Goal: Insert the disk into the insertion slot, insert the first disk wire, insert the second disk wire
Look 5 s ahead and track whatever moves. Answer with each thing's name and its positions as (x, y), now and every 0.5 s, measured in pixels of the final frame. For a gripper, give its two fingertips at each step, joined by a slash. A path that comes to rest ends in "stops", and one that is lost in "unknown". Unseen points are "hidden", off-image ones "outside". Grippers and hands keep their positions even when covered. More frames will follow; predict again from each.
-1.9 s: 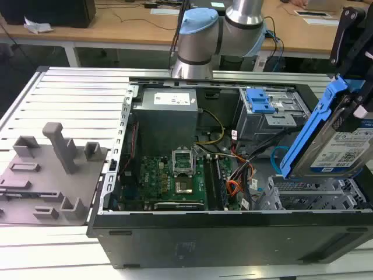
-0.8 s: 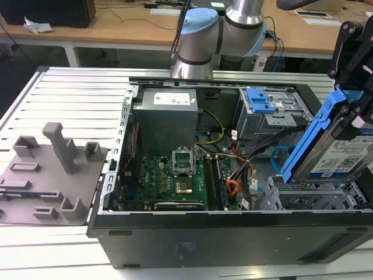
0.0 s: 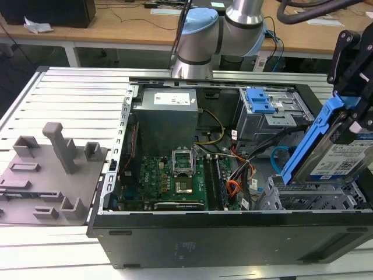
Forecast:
hard disk in blue caddy: (345, 144) (340, 148) (336, 151) (330, 156) (327, 158) (326, 160) (324, 162) (322, 164) (321, 165) (314, 174) (298, 195)
gripper: (329, 120)/(340, 136) (322, 129)/(332, 145) (317, 130)/(326, 146) (311, 138)/(320, 153) (309, 141)/(318, 156) (308, 143)/(316, 158) (307, 144)/(315, 159) (305, 147)/(313, 162) (304, 149)/(312, 164) stops

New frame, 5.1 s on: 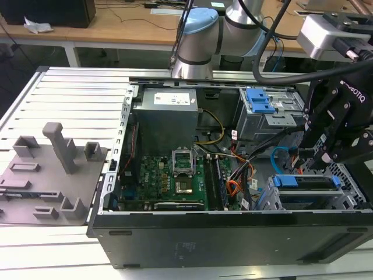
gripper: (303, 147)/(313, 166) (305, 152)/(310, 161) (307, 157)/(307, 157) (304, 161)/(304, 161) (308, 163)/(308, 164) (313, 164)/(313, 164) (313, 167)/(313, 168) (314, 169)/(315, 169) stops

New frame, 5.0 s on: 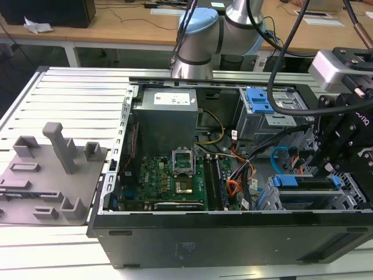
gripper: (314, 167)/(315, 171) (313, 163)/(318, 174) (316, 159)/(321, 170) (318, 156)/(324, 167) (321, 151)/(328, 162) (324, 148)/(331, 159) (323, 146)/(330, 157) (319, 140)/(326, 151) (316, 134)/(322, 144) (313, 132)/(319, 141) (312, 135)/(317, 145)

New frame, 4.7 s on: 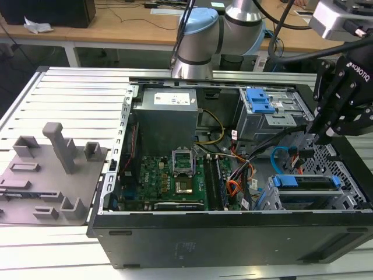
black power connector with red-orange wires: (305, 155) (305, 155) (305, 155) (305, 155) (305, 155) (304, 155) (303, 155) (304, 156) (306, 159) (308, 164) (310, 167)
gripper: (312, 133)/(318, 143) (311, 138)/(316, 147) (307, 141)/(312, 150) (303, 143)/(308, 152) (300, 146)/(305, 155) (300, 147)/(305, 155) (302, 150)/(303, 152) (302, 150)/(304, 152) (304, 152)/(306, 155) (306, 156)/(308, 159) (308, 160)/(310, 163)

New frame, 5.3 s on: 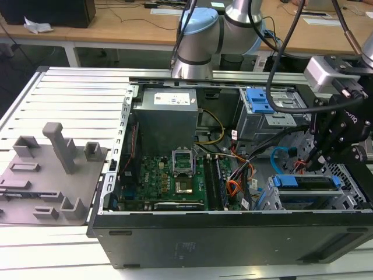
black power connector with red-orange wires: (311, 169) (313, 173) (313, 174) (313, 175) (314, 176) (315, 176) (316, 177) stops
gripper: (309, 162)/(311, 165) (311, 166)/(313, 169) (311, 168)/(313, 171) (311, 169)/(313, 172) (311, 169)/(312, 172) (313, 170)/(314, 173) (315, 170)/(317, 173) (317, 171)/(319, 174) (317, 173)/(319, 176) stops

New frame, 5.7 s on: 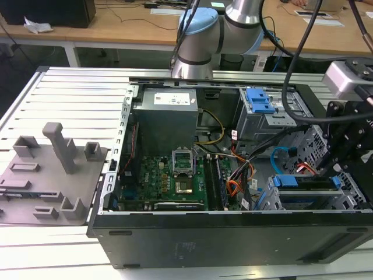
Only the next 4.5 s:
gripper: (321, 167)/(325, 174) (324, 164)/(328, 170) (327, 160)/(331, 167) (329, 163)/(329, 164) (329, 163)/(329, 164) (326, 165)/(326, 165) (314, 166)/(314, 166) (313, 166)/(313, 166) (313, 166)/(313, 166) (311, 161)/(316, 171)

